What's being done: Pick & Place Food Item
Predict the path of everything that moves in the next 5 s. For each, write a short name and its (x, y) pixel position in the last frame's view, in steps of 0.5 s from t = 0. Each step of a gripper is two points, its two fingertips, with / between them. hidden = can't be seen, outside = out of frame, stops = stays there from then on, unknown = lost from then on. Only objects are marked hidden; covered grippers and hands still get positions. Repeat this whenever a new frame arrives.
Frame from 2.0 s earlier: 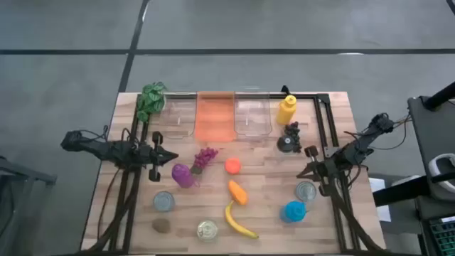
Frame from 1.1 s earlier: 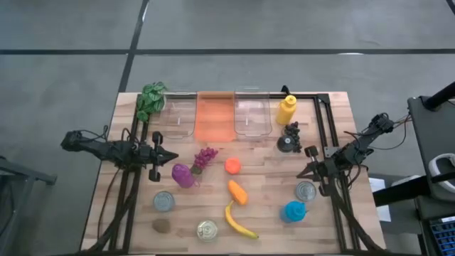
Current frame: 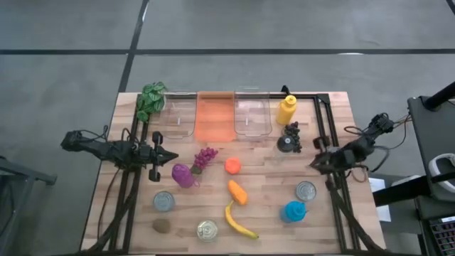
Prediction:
robot's right gripper: (312, 164)/(312, 164) (329, 116)/(329, 116) (340, 80)/(340, 80) (346, 70)/(346, 70) (306, 114)/(306, 114) (295, 128)/(295, 128) (291, 135)/(291, 135) (289, 139)/(289, 137) (288, 148)/(289, 137) stops

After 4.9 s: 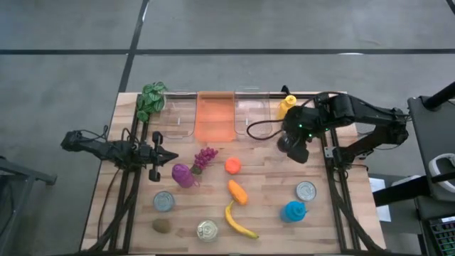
clear bottle with black cap: (282, 152) (282, 152) (282, 152) (282, 152) (282, 152) (282, 152) (282, 152) (281, 151) (279, 150) (278, 144) (277, 137)
robot's right gripper: (286, 147)/(288, 139) (285, 147)/(287, 139) (285, 147)/(288, 139) (284, 145)/(287, 138) (285, 144)/(286, 140) (285, 144)/(286, 140) (285, 144)/(286, 140) (285, 144)/(286, 140) (283, 141)/(285, 138) (287, 136)/(289, 133) (286, 126)/(287, 123)

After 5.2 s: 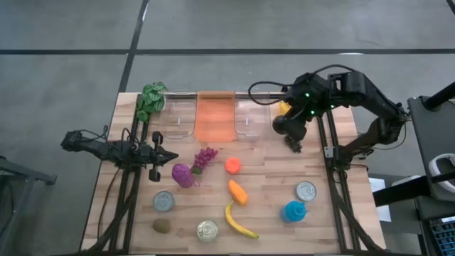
clear bottle with black cap: (277, 134) (267, 118) (261, 103) stops
robot's right gripper: (282, 122)/(284, 119) (271, 103)/(273, 100) (265, 87)/(267, 84) (262, 84)/(264, 81) (259, 82)/(261, 80) (259, 84)/(261, 81) (260, 87)/(262, 84) (259, 89)/(263, 84) (259, 83)/(264, 77) (270, 70)/(274, 64) (275, 79)/(277, 75)

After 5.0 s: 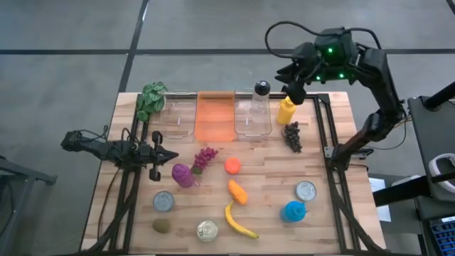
robot's left gripper: (179, 155)/(179, 156) (175, 151)/(175, 152) (165, 141)/(165, 141) (172, 137)/(172, 138) (182, 140)/(182, 140) (192, 149)/(192, 149) (200, 145)/(200, 145) (197, 137)/(197, 137) (201, 144)/(201, 144) (202, 148)/(203, 149) (200, 148)/(205, 152)
robot's right gripper: (275, 79)/(277, 75) (274, 83)/(274, 81) (274, 88)/(274, 87) (272, 97)/(272, 95) stops

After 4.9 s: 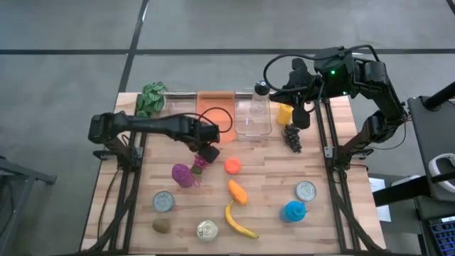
purple grape bunch: (203, 159) (203, 160) (203, 161) (204, 161) (205, 160) (206, 153) (197, 135) (189, 122) (181, 114) (174, 108) (175, 111)
robot's left gripper: (200, 147)/(204, 151) (202, 152)/(207, 156) (204, 153)/(208, 157) (205, 153)/(208, 156) (206, 154)/(206, 154) (209, 148)/(209, 148) (199, 130)/(199, 130) (180, 103)/(180, 103) (170, 98)/(170, 98) (176, 102)/(176, 102) (175, 105)/(175, 105)

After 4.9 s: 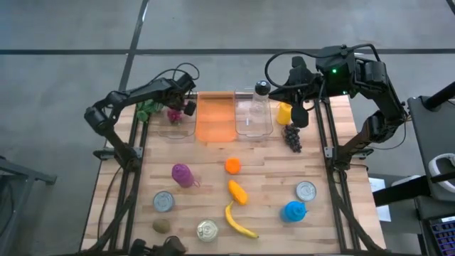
robot's left gripper: (176, 106)/(176, 106) (174, 104)/(174, 104) (171, 103)/(176, 105) (174, 95)/(180, 98) (176, 99)/(182, 103) (187, 123)/(191, 130) stops
robot's right gripper: (269, 97)/(269, 96) (269, 97)/(269, 96) (269, 97)/(269, 96) (269, 97)/(269, 96) (269, 98)/(269, 97) (266, 104)/(266, 102) (263, 112)/(264, 111) (275, 123)/(275, 122) (282, 128)/(283, 127) (295, 135)/(295, 134) (299, 136)/(300, 135)

